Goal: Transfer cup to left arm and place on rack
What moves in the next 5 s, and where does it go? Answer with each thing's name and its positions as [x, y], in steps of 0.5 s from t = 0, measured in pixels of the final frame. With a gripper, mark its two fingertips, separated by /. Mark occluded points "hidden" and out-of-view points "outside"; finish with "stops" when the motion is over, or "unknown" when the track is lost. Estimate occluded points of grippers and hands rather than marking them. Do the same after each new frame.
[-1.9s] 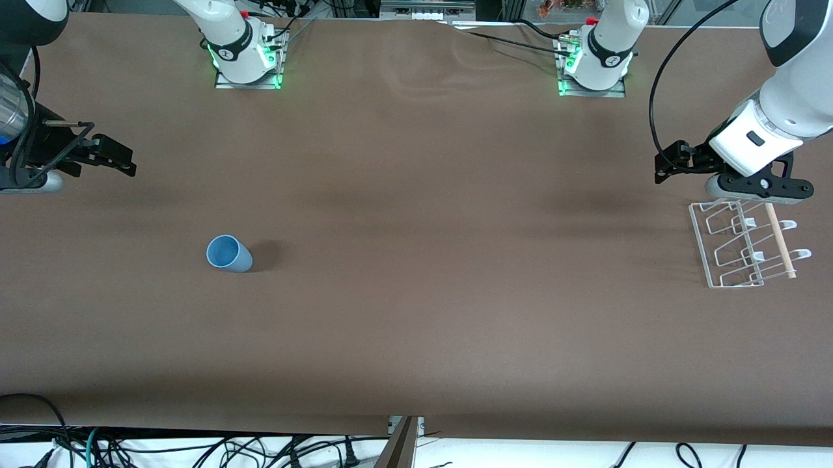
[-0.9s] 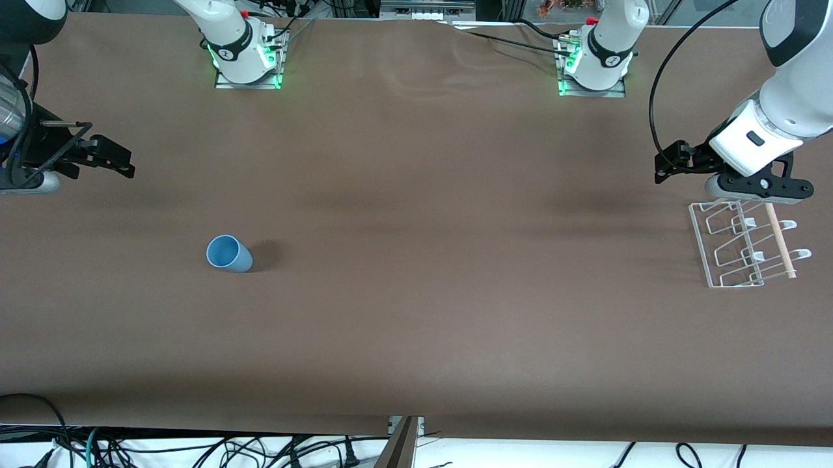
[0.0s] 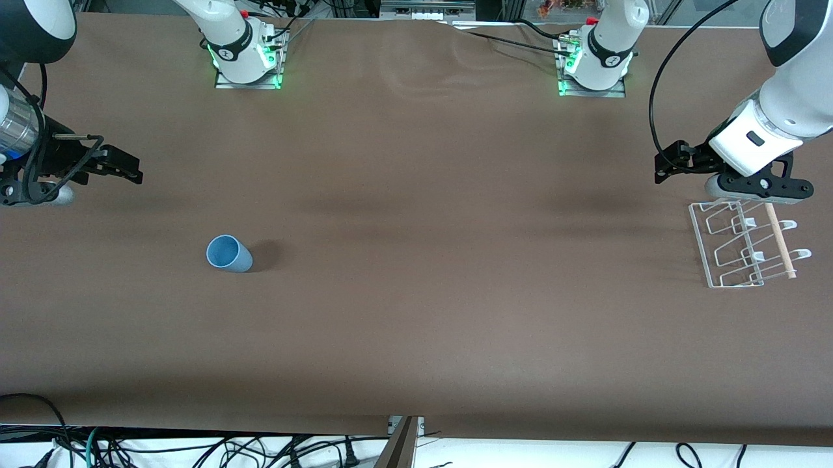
blue plastic cup: [229, 254] [229, 254] [229, 254] [229, 254] [229, 254] [229, 254] [229, 254] [229, 254] [232, 254] [235, 258] [296, 249]
robot's left gripper: [657, 179]/[706, 185] [657, 179]/[706, 185] [657, 179]/[706, 185] [657, 179]/[705, 185] [656, 178]/[705, 184] [656, 178]/[705, 184] [656, 178]/[705, 184] [655, 178]/[704, 184] [655, 178]/[704, 184] [649, 176]/[696, 183] [595, 155]/[639, 168]
robot's right gripper: [88, 179]/[138, 179] [91, 174]/[140, 174] [91, 174]/[141, 173] [92, 175]/[141, 173] [92, 176]/[141, 171] [103, 182]/[150, 177] [156, 241]/[194, 237] [178, 257]/[214, 253] [205, 259]/[238, 256] [219, 261]/[226, 260] [226, 254]/[227, 254]

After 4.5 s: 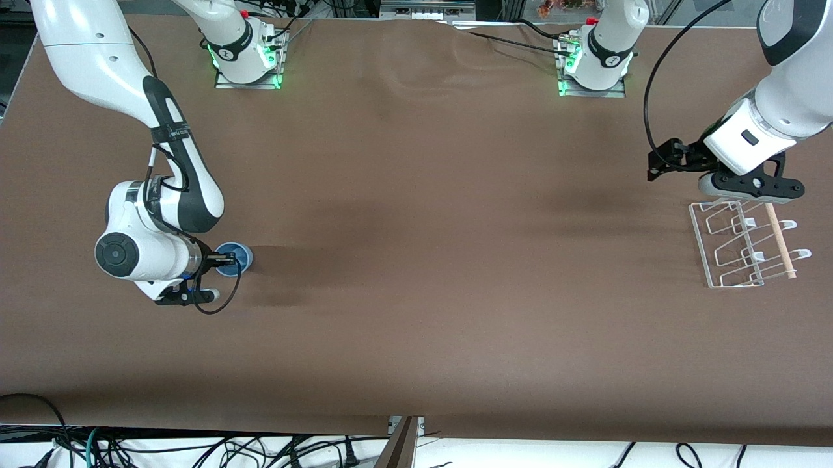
blue plastic cup: [233, 259] [294, 250] [355, 241] [410, 231] [445, 221] [451, 219] [452, 218] [448, 216] [458, 209] [503, 195] hidden
robot's left gripper: [650, 177]/[698, 183] [598, 156]/[641, 168] [547, 165]/[585, 182] [511, 180]/[537, 212] [497, 205]/[510, 250] [463, 195]/[470, 242] [443, 200]/[450, 241] [442, 201]/[449, 240] [443, 194]/[448, 232] [505, 178]/[508, 215] [567, 156]/[575, 190]
robot's right gripper: [219, 260]/[226, 260] [225, 255]/[227, 255] [308, 240]/[309, 241] [408, 219]/[409, 220] [439, 209]/[440, 210] [444, 207]/[445, 209] [446, 208]/[447, 209] [445, 209]/[448, 212] [420, 201]/[435, 227] [320, 201]/[335, 238] [179, 200]/[186, 233]

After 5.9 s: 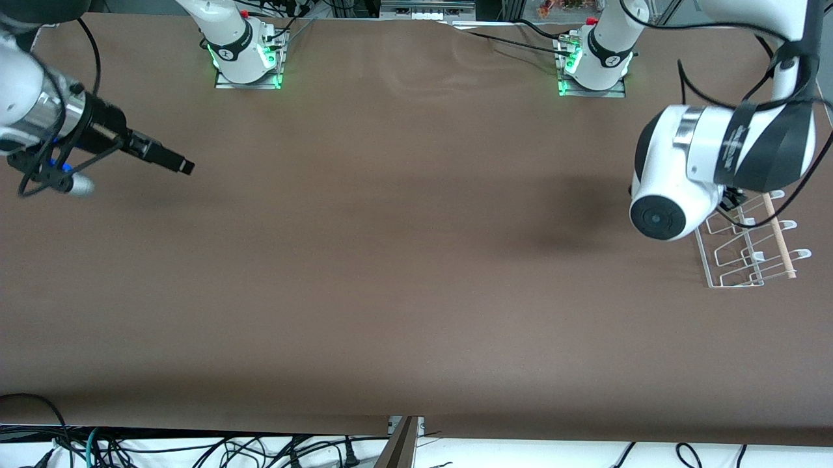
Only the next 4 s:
blue plastic cup: hidden hidden [776, 184] [770, 181] [765, 185] hidden hidden hidden [720, 209]
robot's left gripper: [707, 151]/[730, 178] [766, 180]/[792, 207] [769, 171]/[791, 195] [765, 167]/[786, 190] [759, 171]/[779, 195] [756, 170]/[782, 200] [745, 167]/[780, 193] [696, 175]/[743, 186] [696, 195]/[751, 206]
robot's right gripper: [154, 153]/[189, 170] [98, 149]/[149, 164] [76, 154]/[126, 162] [83, 157]/[133, 163] [86, 161]/[137, 162] stops

